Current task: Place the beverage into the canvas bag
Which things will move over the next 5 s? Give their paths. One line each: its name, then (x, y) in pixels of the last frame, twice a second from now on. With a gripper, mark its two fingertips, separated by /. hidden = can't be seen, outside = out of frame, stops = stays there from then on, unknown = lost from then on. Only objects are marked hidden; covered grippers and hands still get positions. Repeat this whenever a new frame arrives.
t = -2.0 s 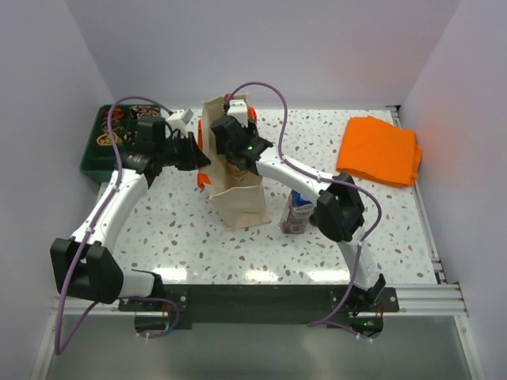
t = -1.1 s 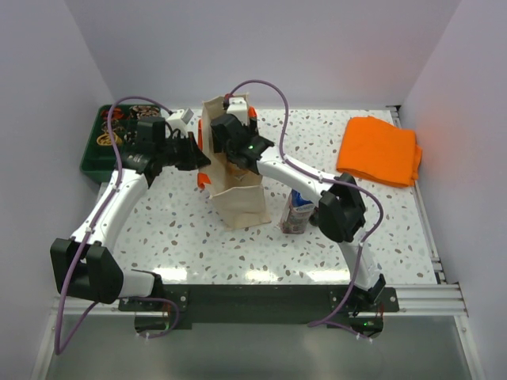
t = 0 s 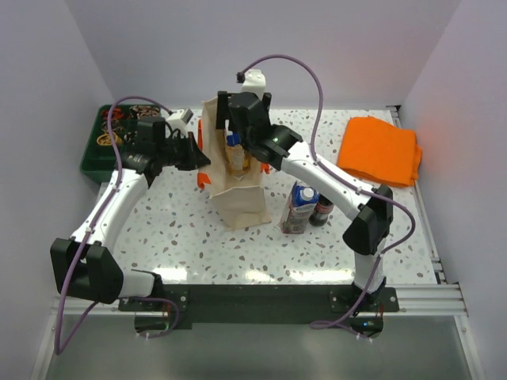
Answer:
robot's left gripper: (210, 162)/(210, 162) (210, 159)/(211, 159) (208, 152)/(215, 152) (197, 146)/(210, 146) (181, 135)/(198, 134) (183, 136)/(199, 136) (184, 141)/(201, 140) stops
robot's right gripper: (223, 111)/(250, 111) (230, 106)/(258, 106) (243, 117)/(273, 116) (263, 124)/(296, 123) (300, 139)/(333, 139) (321, 170)/(354, 171) (319, 188)/(348, 190) (321, 190)/(343, 192) (322, 187)/(339, 189) (322, 190)/(334, 192) (322, 190)/(334, 191)

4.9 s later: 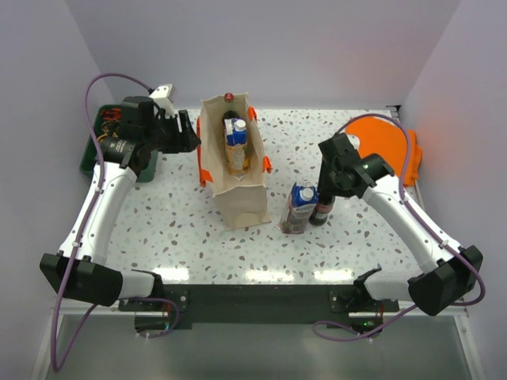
cola bottle: (324, 204) (324, 204) (324, 204) (324, 204) (324, 204) (327, 205) (329, 191) (332, 174) (330, 158) (325, 148) (316, 136)
robot's left gripper: (183, 141)/(200, 141) (184, 141)/(201, 141) (184, 141)/(201, 140) (185, 141)/(201, 141) (185, 143)/(201, 142) (185, 144)/(202, 143) (186, 143)/(202, 142) (188, 146)/(203, 145) (189, 148)/(204, 147) stops
robot's right gripper: (322, 190)/(334, 192) (320, 189)/(337, 192) (325, 184)/(335, 185) (325, 184)/(336, 186) (328, 185)/(337, 186) (328, 185)/(337, 186) (330, 171)/(339, 172) (335, 155)/(345, 156) (335, 137)/(346, 138) (330, 124)/(340, 124) (326, 115)/(336, 115)

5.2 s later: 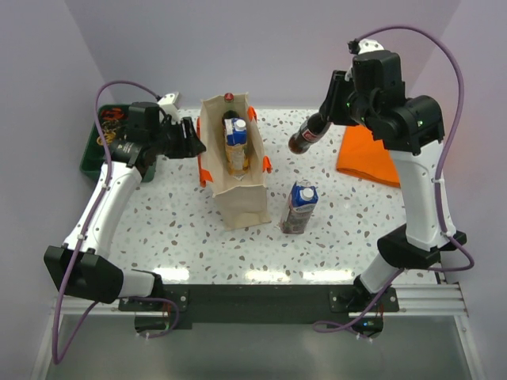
cola bottle: (313, 130) (296, 121) (274, 122) (252, 135) (246, 149) (244, 147) (242, 146) (242, 149) (240, 157) (241, 161) (241, 162)
robot's left gripper: (192, 148)/(205, 148) (193, 153)/(205, 152) (193, 154)/(205, 154) (194, 153)/(206, 153) (196, 153)/(208, 153) (197, 154)/(209, 154) (200, 155)/(208, 155) (212, 158)/(212, 158) stops
robot's right gripper: (323, 108)/(333, 109) (310, 95)/(320, 96) (291, 81)/(300, 83) (261, 98)/(269, 99) (248, 116)/(256, 114) (239, 120)/(248, 118) (236, 118)/(245, 116) (236, 119)/(244, 116) (231, 134)/(239, 131) (231, 136)/(239, 133) (232, 138)/(240, 135)

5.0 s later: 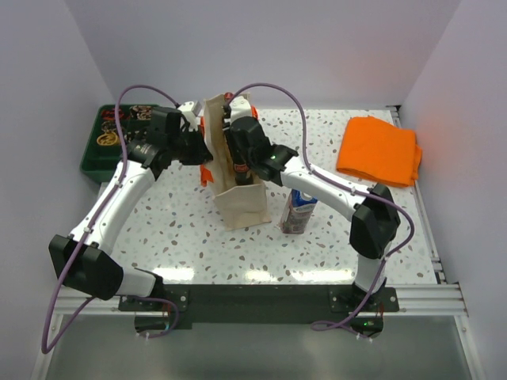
cola bottle: (241, 162) (240, 164) (240, 164) (241, 167) (250, 186) (250, 185) (250, 184) (250, 184) (250, 184) hidden hidden
robot's right gripper: (232, 139)/(240, 136) (232, 140)/(240, 137) (233, 141)/(241, 139) (232, 142)/(242, 139) (229, 135)/(242, 131) (229, 133)/(243, 129) (231, 119)/(252, 112) (245, 158)/(264, 149) (239, 178)/(257, 166) (240, 197)/(256, 186) (239, 201)/(255, 191)

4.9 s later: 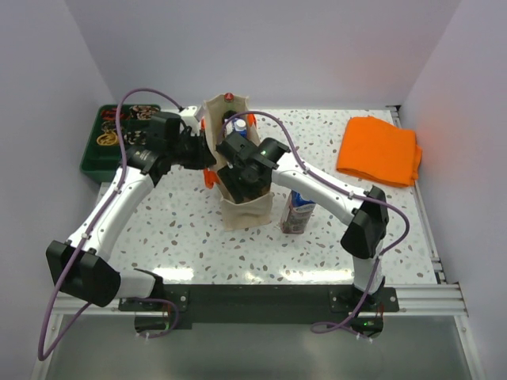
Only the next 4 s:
robot's left gripper: (213, 160)/(215, 161) (214, 161)/(214, 161) (214, 160)/(214, 160) (214, 160)/(214, 160) (214, 160)/(214, 160) (213, 168)/(213, 168) (207, 156)/(224, 160) (188, 137)/(212, 145) (168, 127)/(198, 129)
robot's right gripper: (238, 201)/(254, 190) (247, 202)/(250, 200) (251, 201)/(251, 201) (251, 183)/(251, 183) (248, 173)/(248, 173) (235, 169)/(251, 161) (242, 160)/(256, 156) (238, 154)/(252, 148) (306, 94)/(332, 91)

